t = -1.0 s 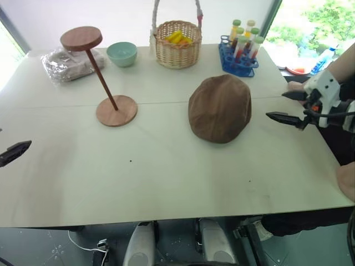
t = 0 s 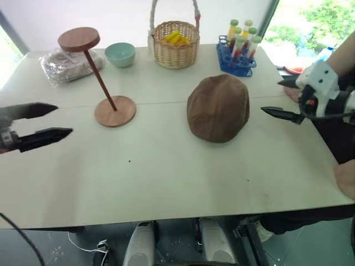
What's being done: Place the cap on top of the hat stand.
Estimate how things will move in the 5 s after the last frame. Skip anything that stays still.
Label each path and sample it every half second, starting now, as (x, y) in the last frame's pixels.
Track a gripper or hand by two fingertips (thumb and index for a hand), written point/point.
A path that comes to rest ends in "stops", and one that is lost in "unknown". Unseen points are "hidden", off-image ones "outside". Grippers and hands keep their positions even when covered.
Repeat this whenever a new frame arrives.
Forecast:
brown flat cap: (220, 109) (220, 109) (220, 109) (221, 109) (223, 106) (195, 14) (133, 25) (80, 54) (75, 62) (79, 63) (84, 63)
left gripper: (58, 108)/(73, 130) (118, 115)/(121, 141) (127, 109)/(130, 135) (125, 106)/(130, 132) (121, 99)/(127, 126) (54, 75)/(75, 95) (27, 78)/(34, 105) (17, 83)/(6, 121) (33, 82)/(26, 120) (53, 76)/(69, 108) (71, 77)/(94, 105)
right gripper: (277, 83)/(260, 108) (234, 127)/(215, 149) (224, 124)/(212, 144) (215, 125)/(209, 137) (218, 119)/(214, 125) (195, 22)/(192, 27) (141, 32)/(141, 38) (94, 69)/(96, 75) (104, 71)/(106, 93) (141, 65)/(137, 101) (185, 61)/(177, 88)
human hand: (288, 93)/(284, 85) (288, 94)/(287, 85) (287, 95)/(285, 85) (286, 98)/(285, 88) (287, 98)/(286, 89) outside outside (276, 91)/(275, 81) (277, 91)/(275, 82) (278, 91)/(277, 82) outside

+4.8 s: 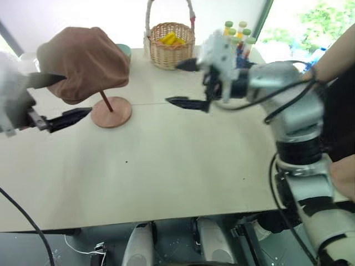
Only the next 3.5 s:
brown flat cap: (84, 63) (84, 63) (86, 62) (80, 53) (76, 50) (84, 55) (90, 59) (90, 59)
left gripper: (67, 78)/(93, 109) (77, 75)/(95, 100) (73, 66)/(84, 89) (62, 63)/(68, 80) (48, 60)/(52, 72) (53, 64)/(67, 84) (37, 85)/(62, 111) (13, 102)/(42, 127)
right gripper: (174, 66)/(165, 99) (200, 53)/(196, 72) (210, 57)/(206, 71) (214, 55)/(209, 70) (214, 57)/(208, 72) (213, 58)/(207, 73) (222, 60)/(216, 76) (231, 62)/(226, 78)

